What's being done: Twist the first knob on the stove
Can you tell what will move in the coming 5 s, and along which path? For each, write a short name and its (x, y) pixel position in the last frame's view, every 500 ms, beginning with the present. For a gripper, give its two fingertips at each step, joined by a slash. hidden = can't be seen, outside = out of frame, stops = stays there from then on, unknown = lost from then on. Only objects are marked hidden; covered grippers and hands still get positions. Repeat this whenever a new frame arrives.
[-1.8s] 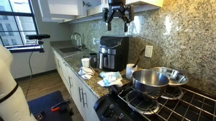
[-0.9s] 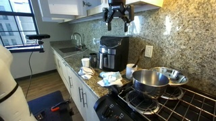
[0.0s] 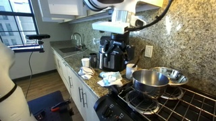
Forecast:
gripper: (124, 68)/(109, 62) (116, 86)/(102, 77) (114, 88)/(100, 79) (115, 95)/(101, 86) (112, 106)/(99, 96) (106, 113)/(94, 102) (105, 116)/(93, 105) (107, 116)/(95, 105) (107, 116)/(95, 105) (111, 113)/(98, 103) (111, 113)/(99, 103)

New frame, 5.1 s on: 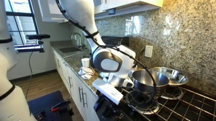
gripper: (111, 113)/(99, 103) (112, 113)/(100, 103) (113, 112)/(100, 102) (111, 111)/(99, 101) (110, 112)/(97, 102) (109, 112)/(97, 102) (108, 112)/(98, 103) (106, 111)/(102, 108) (106, 112)/(101, 107) (109, 112)/(98, 102) (109, 113)/(97, 102)

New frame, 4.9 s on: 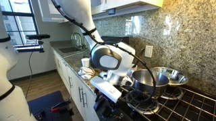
gripper: (110, 112)/(97, 102) (109, 113)/(97, 102) (109, 113)/(97, 103) (106, 112)/(100, 107) (105, 112)/(102, 109) (107, 113)/(98, 106) (109, 114)/(97, 103) (107, 114)/(98, 106) (105, 113)/(102, 110) stops

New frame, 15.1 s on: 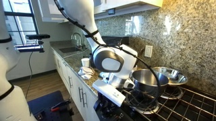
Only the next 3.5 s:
gripper: (105, 113)/(102, 111) (105, 117)/(97, 110) (105, 117)/(93, 106) (105, 117)/(94, 105) (108, 113)/(96, 102) (113, 107)/(101, 98) (117, 102)/(105, 93) (120, 95)/(107, 88)

